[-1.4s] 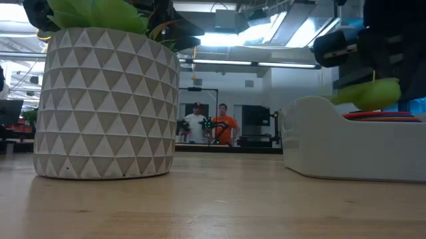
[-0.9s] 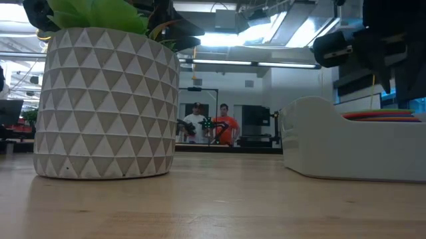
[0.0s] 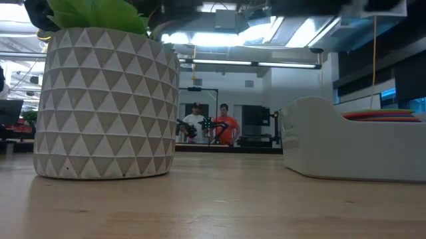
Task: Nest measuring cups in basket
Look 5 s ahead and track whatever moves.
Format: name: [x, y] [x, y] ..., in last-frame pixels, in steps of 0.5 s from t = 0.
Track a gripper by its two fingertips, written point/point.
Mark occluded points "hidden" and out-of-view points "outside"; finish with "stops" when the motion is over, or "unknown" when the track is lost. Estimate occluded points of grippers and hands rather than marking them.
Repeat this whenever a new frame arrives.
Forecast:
left gripper: [202, 5]/[194, 19] [148, 17]/[141, 28] [134, 16]/[126, 25] [136, 20]/[126, 28] [117, 34]/[107, 40] [98, 48]/[88, 52] [86, 56]/[76, 59] stops
right gripper: outside outside outside outside outside outside outside outside [381, 16]/[398, 39] [380, 26]/[396, 46] [378, 33]/[394, 51]

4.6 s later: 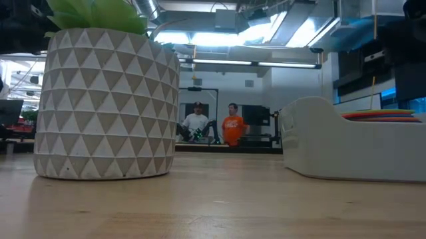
left gripper: [83, 52]/[73, 56] [86, 54]/[76, 58] [96, 58]/[86, 63] [100, 60]/[90, 65] stops
right gripper: [379, 29]/[395, 48] [378, 34]/[393, 52] [375, 36]/[390, 54] [366, 38]/[377, 61] [352, 45]/[362, 68] [340, 53]/[358, 69] [333, 57]/[348, 69] [339, 54]/[352, 73] stops

